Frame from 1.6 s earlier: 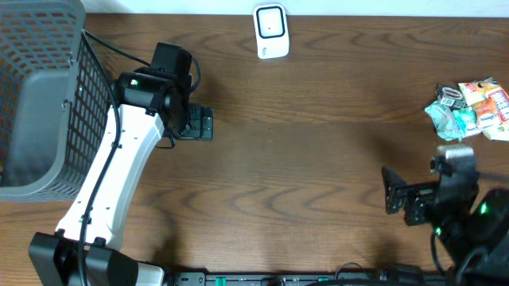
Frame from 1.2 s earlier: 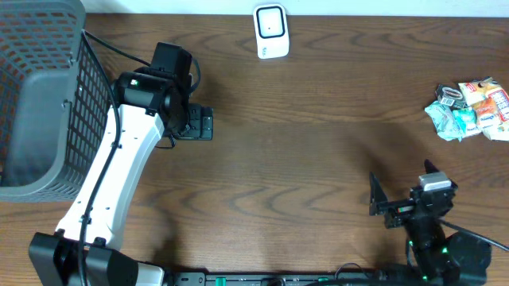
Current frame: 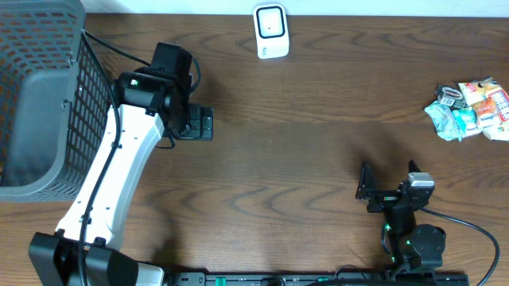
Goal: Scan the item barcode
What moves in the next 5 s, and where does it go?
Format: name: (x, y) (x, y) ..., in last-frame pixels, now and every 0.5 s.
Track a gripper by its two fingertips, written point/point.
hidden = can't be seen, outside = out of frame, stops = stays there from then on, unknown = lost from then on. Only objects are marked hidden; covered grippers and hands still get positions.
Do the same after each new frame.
robot's left gripper: (163, 130)/(205, 131) (163, 130)/(205, 131) (163, 130)/(205, 131) (163, 130)/(205, 131) (163, 130)/(205, 131) (161, 136)/(203, 136) (164, 151)/(205, 154) (161, 175)/(202, 181) (150, 170)/(190, 173) (141, 159)/(182, 160) (138, 163)/(178, 162)

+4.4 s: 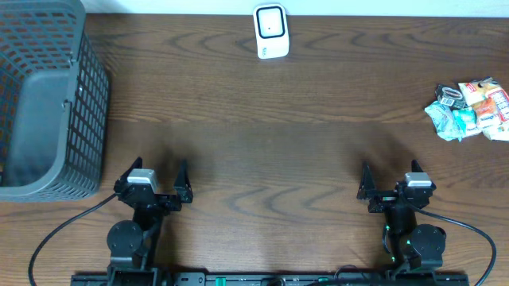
robot's left gripper: (143, 159)/(183, 160) (139, 162)/(179, 161) (140, 163)/(179, 162) (138, 162)/(179, 163) (134, 163)/(175, 162) stops

